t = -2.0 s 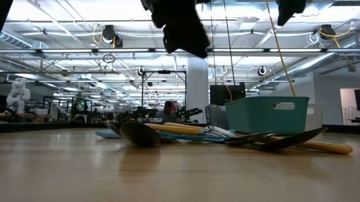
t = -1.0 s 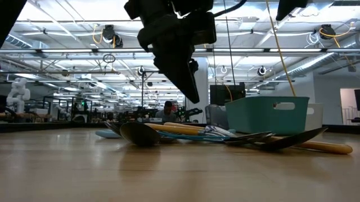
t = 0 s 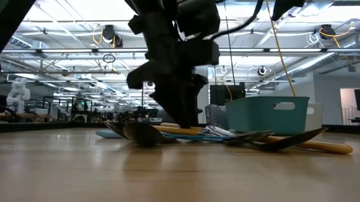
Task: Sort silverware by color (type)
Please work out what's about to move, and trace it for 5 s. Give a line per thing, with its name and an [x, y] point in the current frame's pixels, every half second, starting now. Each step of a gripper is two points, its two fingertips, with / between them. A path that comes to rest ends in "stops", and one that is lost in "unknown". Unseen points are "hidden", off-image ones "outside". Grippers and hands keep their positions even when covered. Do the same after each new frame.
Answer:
wooden-handled fork: [214, 132] [213, 118] [212, 104] [220, 65] [223, 19] hidden hidden hidden hidden hidden hidden
robot's left gripper: [194, 127]/[186, 129] [185, 136]/[178, 138] [182, 126]/[179, 126] [199, 69]/[198, 67] [207, 33]/[210, 30] outside outside outside outside outside outside
robot's right gripper: [274, 20]/[274, 20] [275, 21]/[275, 21] [275, 22]/[275, 22] [272, 20]/[272, 20] [277, 6]/[277, 6] [265, 6]/[265, 6] outside outside outside outside outside

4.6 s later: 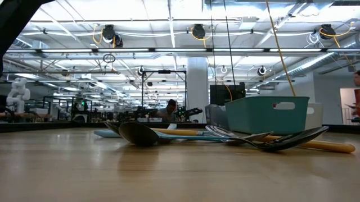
wooden-handled fork: hidden hidden hidden hidden hidden hidden hidden hidden hidden [218, 3] [225, 17]
robot's left gripper: outside outside outside outside outside outside outside outside outside [179, 0]/outside [195, 13]/[195, 13]
robot's right gripper: outside outside outside outside outside outside outside outside outside outside outside/[243, 0]

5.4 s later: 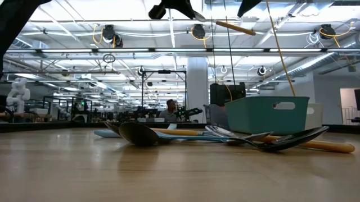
wooden-handled fork: [223, 24] [224, 21] [224, 21] [224, 26] [224, 31] [227, 45] [237, 65] [240, 77] [235, 76] stops
robot's left gripper: [193, 17]/[193, 17] [194, 15]/[194, 15] [194, 15]/[194, 15] [191, 18]/[197, 11] [188, 20]/[198, 9] [175, 6]/outside [170, 9]/outside [167, 14]/[175, 7] [165, 17]/[171, 12] [173, 9]/[178, 4] [198, 20]/[203, 14]
robot's right gripper: [239, 17]/[240, 15] [231, 22]/[233, 17] [229, 25]/[229, 23] [228, 26]/[229, 25] [230, 32]/[230, 32] [233, 48]/[233, 48] [241, 67]/[242, 67] [243, 78]/[243, 78] [236, 76]/[237, 77] stops

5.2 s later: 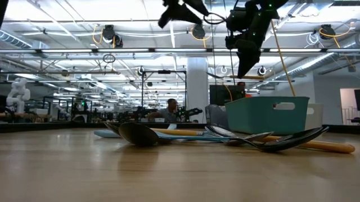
wooden-handled fork: [236, 77] [235, 79] [236, 99] hidden hidden hidden hidden hidden hidden hidden hidden
robot's left gripper: [202, 22]/[208, 14] [196, 38]/[202, 30] [193, 44]/[199, 38] [191, 47]/[197, 41] [190, 48]/[196, 42] [191, 47]/[197, 41] [196, 34]/[201, 27] [196, 20]/[201, 12] [188, 21]/[193, 12] [191, 46]/[194, 40] [196, 65]/[201, 58]
robot's right gripper: [239, 78]/[240, 78] [237, 80]/[237, 80] [238, 99]/[238, 99] [240, 110]/[240, 110] [241, 117]/[242, 117] [240, 118]/[241, 118] [241, 118]/[242, 118] [238, 96]/[241, 97] [236, 50]/[239, 55] [248, 37]/[251, 44] [273, 42]/[274, 49]

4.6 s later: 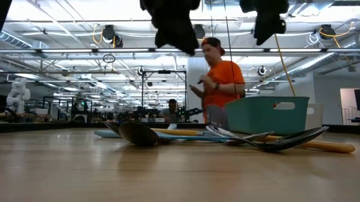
wooden-handled spoon: [209, 135] [209, 135] [209, 135] [209, 135] [209, 135] [209, 135] [209, 135] [208, 135] [206, 135] [215, 95] [225, 51]
wooden-handled utensil: [286, 141] [286, 141] [286, 141] [286, 141] [286, 141] [286, 141] [286, 141] [285, 141] [284, 141] [280, 140] [276, 140]
robot's left gripper: [193, 53]/[196, 47] [197, 65]/[201, 58] [191, 67]/[194, 60] [194, 83]/[191, 76] [194, 114]/[189, 112] [192, 125]/[186, 126] [191, 135]/[182, 137] [186, 139]/[179, 140] [180, 140]/[176, 141] [211, 96]/[211, 96] [225, 52]/[227, 51]
robot's right gripper: [256, 38]/[258, 45] [278, 43]/[279, 49] [295, 45]/[293, 51] [297, 34]/[292, 41] [295, 30]/[291, 37] [287, 29]/[285, 35] [281, 30]/[280, 36] [275, 29]/[275, 35] [274, 29]/[275, 35] [274, 30]/[276, 36] [274, 27]/[278, 32]

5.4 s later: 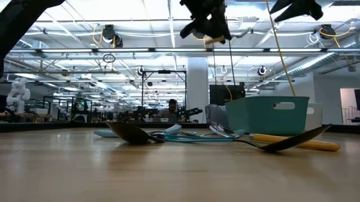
wooden-handled spoon: [229, 36] hidden hidden hidden hidden hidden hidden [252, 8] [243, 11] [236, 11] [235, 11]
robot's left gripper: [226, 41]/[229, 39] [239, 3]/outside outside outside outside outside outside outside outside outside/[223, 1] [228, 16]/[223, 23]
robot's right gripper: [269, 15]/[273, 21] [257, 5]/[261, 14] outside/[250, 2] outside/[244, 7] outside/[240, 2] outside outside/[254, 1] [266, 9]/[267, 12] [270, 5]/[270, 8] [258, 4]/[258, 7] outside/[258, 2]

